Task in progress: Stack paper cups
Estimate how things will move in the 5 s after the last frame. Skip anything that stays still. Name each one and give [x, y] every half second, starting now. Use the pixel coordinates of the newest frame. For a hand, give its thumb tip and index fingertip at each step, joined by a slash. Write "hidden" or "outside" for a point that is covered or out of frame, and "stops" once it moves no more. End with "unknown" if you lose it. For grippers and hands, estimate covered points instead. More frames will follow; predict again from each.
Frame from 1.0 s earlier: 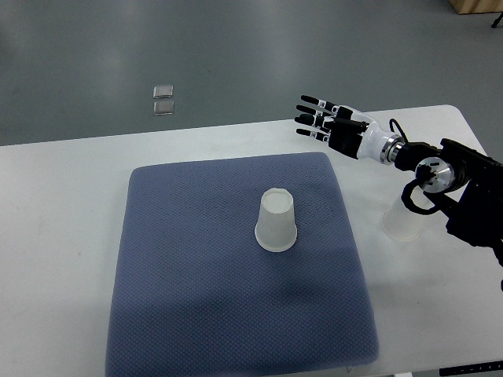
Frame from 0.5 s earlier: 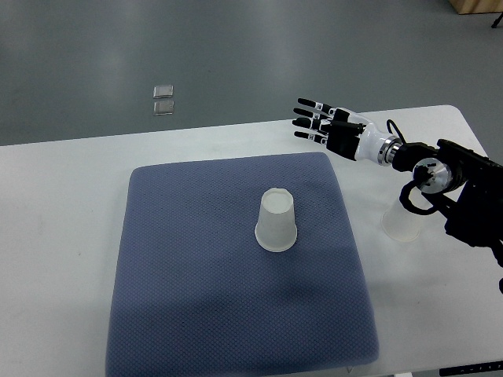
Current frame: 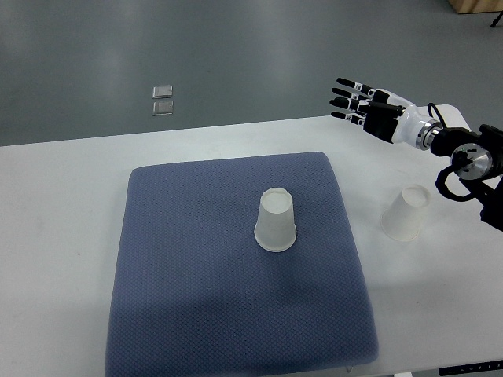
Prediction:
black and white robot hand: [334, 100]/[336, 80] [372, 94]/[374, 64] [386, 149]/[362, 100] [415, 194]/[380, 149] [436, 193]/[398, 148] [429, 203]/[394, 158] [422, 214]/[389, 169] [416, 219]/[385, 179] [410, 222]/[382, 190] [412, 224]/[384, 195] [413, 226]/[386, 199]

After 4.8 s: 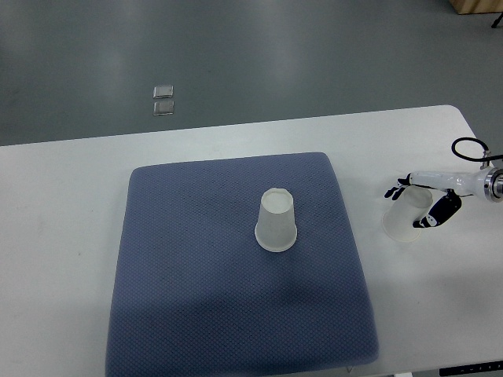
white paper cup: [407, 214] [406, 216] [404, 214] [375, 163] [308, 165] [273, 177] [279, 182] [280, 188] [276, 202] [276, 218] [276, 218]
black and white robot hand: [413, 225]/[385, 196] [412, 228]/[387, 203] [407, 222]/[387, 203] [379, 171]/[358, 153] [315, 174]/[286, 158] [283, 185]/[250, 172] [287, 190]/[257, 178] [288, 196]/[259, 183] [290, 202]/[248, 177] [294, 186]/[242, 139] [325, 94]/[312, 50]

